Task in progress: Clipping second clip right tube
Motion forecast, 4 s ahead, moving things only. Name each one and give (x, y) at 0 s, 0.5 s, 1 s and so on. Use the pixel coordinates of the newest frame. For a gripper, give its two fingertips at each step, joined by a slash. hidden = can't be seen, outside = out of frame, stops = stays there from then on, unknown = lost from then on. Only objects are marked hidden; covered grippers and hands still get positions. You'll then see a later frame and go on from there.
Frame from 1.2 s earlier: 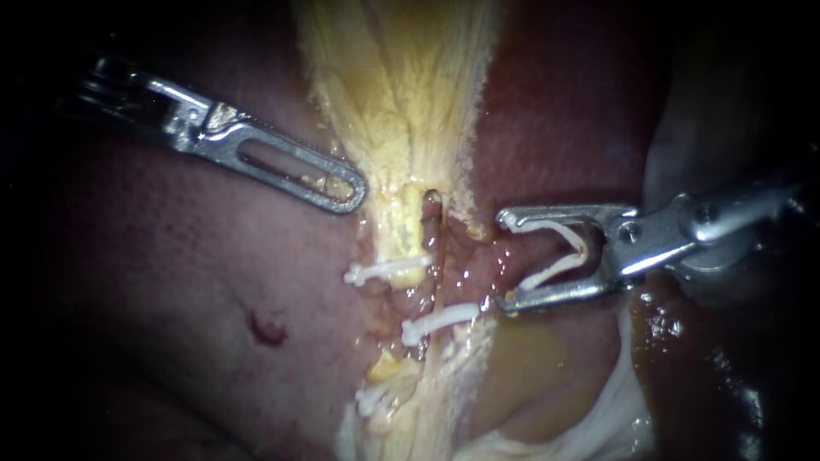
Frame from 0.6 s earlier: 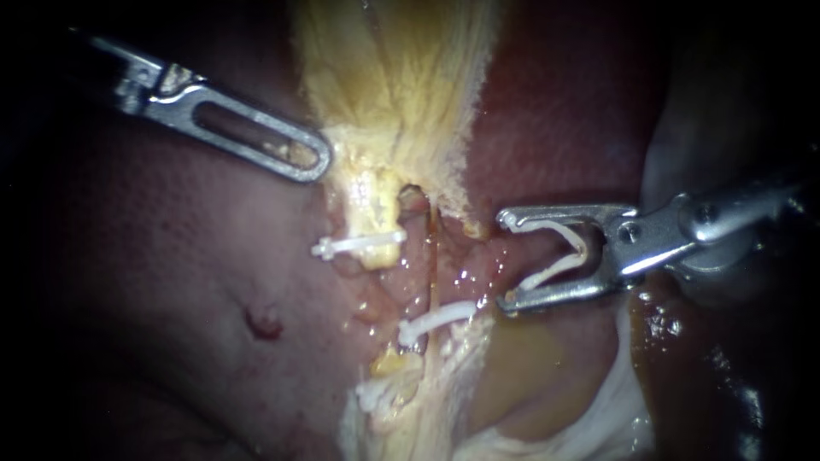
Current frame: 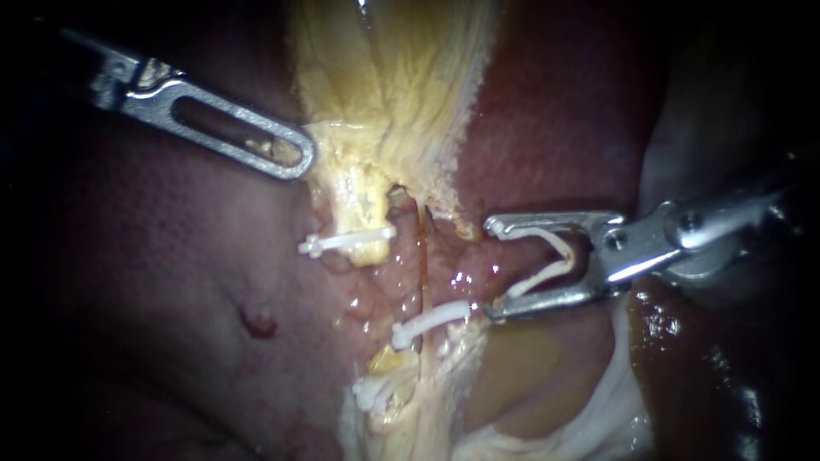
white surgical clip: (534, 260) (494, 285) (457, 298) (438, 310) (429, 321) (428, 343) (427, 341) (427, 340) (431, 334)
right gripper: (487, 225)/(488, 315) (451, 256)/(449, 331) (417, 270)/(412, 340) (397, 283)/(396, 352) (387, 296)/(392, 364) (379, 320)/(391, 392) (378, 329)/(387, 377) (377, 338)/(383, 363) (380, 334)/(384, 351)

